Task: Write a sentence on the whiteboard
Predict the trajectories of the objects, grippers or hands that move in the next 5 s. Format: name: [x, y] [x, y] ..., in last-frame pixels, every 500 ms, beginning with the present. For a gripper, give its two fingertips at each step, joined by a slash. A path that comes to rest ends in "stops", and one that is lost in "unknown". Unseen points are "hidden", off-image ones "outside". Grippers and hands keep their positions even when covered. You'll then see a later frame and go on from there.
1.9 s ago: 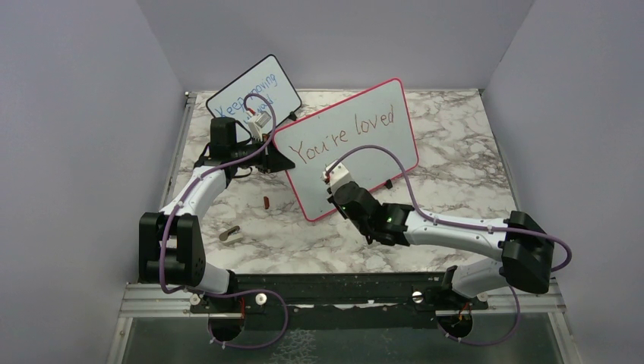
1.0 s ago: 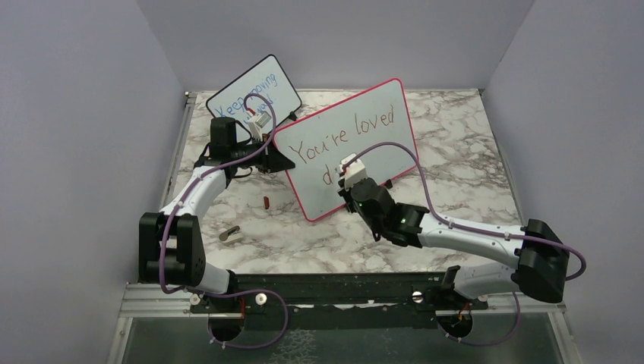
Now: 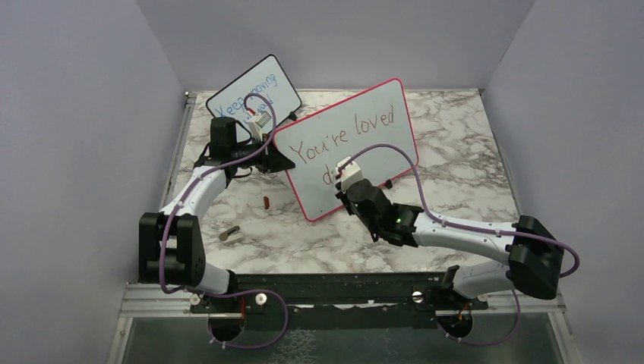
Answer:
white marker pen: [340, 184] [342, 182] [344, 180] [343, 178] [342, 177] [342, 179] [343, 182] [348, 182] [352, 179] stops
robot's right gripper: [343, 188]/[346, 186] [344, 187]/[347, 186] [347, 185]/[350, 183] [347, 182]/[349, 180] [342, 182]/[345, 180] [342, 186]/[344, 184] [346, 191]/[349, 189] [351, 189]/[353, 187] [354, 182]/[357, 180] [351, 185]/[354, 183] [355, 181]/[358, 180]

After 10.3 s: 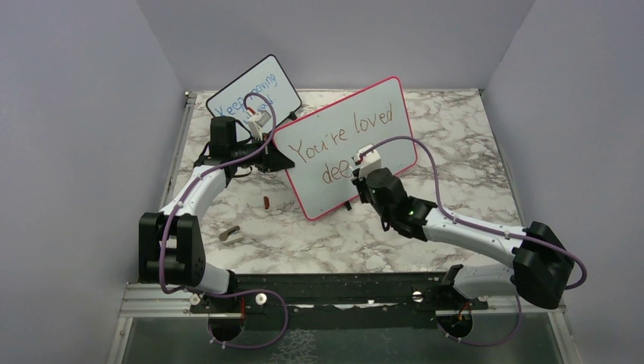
robot's right gripper: [357, 177]/[360, 176] [360, 174]/[363, 173] [360, 175]/[363, 174] [361, 174]/[363, 173] [360, 174]/[363, 173] [361, 181]/[364, 179] [365, 192]/[368, 190] [365, 178]/[368, 177] [362, 174]/[365, 173] [361, 172]/[364, 170] [366, 168]/[369, 167]

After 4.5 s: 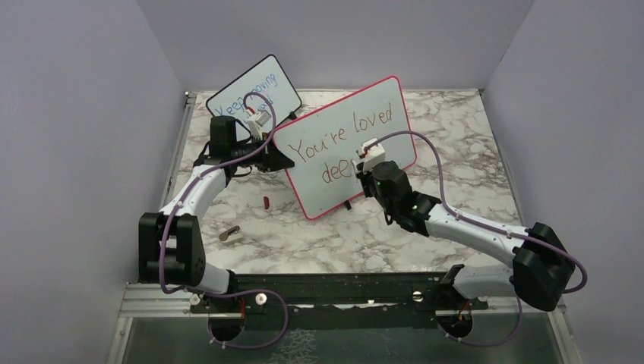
white marker pen: [362, 167] [365, 165] [366, 165] [367, 167] [367, 169] [372, 160] [370, 154] [368, 154] [371, 160] [375, 164] [377, 165]
robot's right gripper: [361, 172]/[364, 170] [366, 168]/[369, 167] [365, 171]/[368, 169] [364, 175]/[367, 174] [363, 178]/[366, 177] [370, 166]/[373, 165] [368, 155]/[371, 153] [366, 157]/[369, 155] [371, 169]/[374, 168] [373, 173]/[376, 172] [377, 168]/[380, 167]

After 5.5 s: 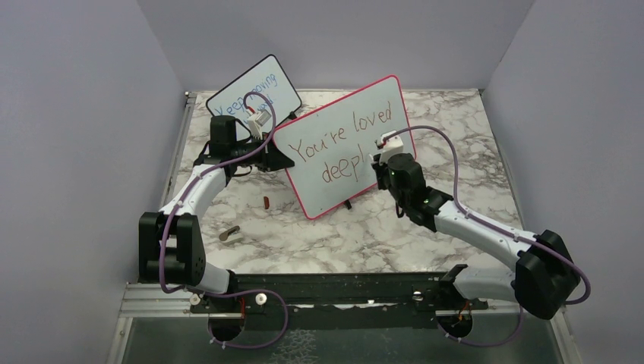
robot's right gripper: [376, 165]/[379, 164] [374, 163]/[378, 162] [378, 169]/[381, 168] [382, 167]/[385, 166] [381, 161]/[384, 160] [379, 163]/[382, 162] [377, 171]/[380, 170] [378, 183]/[381, 182] [392, 169]/[395, 169] [390, 164]/[393, 164] [387, 164]/[390, 163]

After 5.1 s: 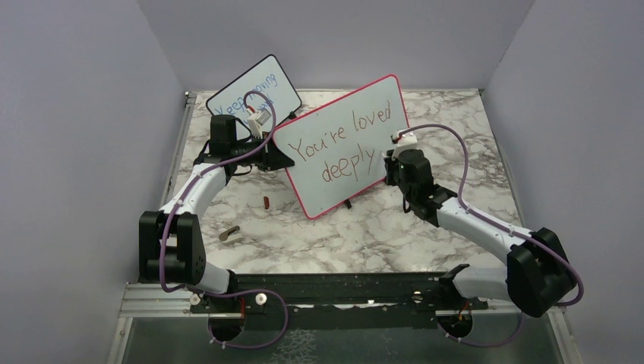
white marker pen: [389, 160] [397, 158] [407, 160] [413, 164] [418, 167] [420, 169] [420, 170] [417, 170] [413, 171] [388, 181] [358, 182]
red marker cap: [267, 202] [267, 202] [267, 202] [267, 202] [267, 202] [267, 202] [267, 202] [267, 202] [267, 201] [264, 190] [265, 159]
robot's left gripper: [292, 161]/[293, 161] [292, 161]/[293, 162] [284, 156]/[290, 157] [260, 157]/[282, 157] [241, 186]/[267, 177] [250, 209]/[268, 200] [265, 199]/[270, 197] [266, 203]/[269, 201] [265, 202]/[266, 201] [263, 187]/[263, 187] [266, 157]/[266, 157]
robot's right gripper: [387, 163]/[390, 163] [395, 158]/[399, 157] [405, 160]/[408, 159] [416, 165]/[420, 165] [421, 166]/[424, 166] [420, 170]/[423, 169] [419, 170]/[423, 169] [419, 170]/[422, 169] [412, 172]/[415, 172] [386, 182]/[389, 181] [357, 183]/[359, 181]

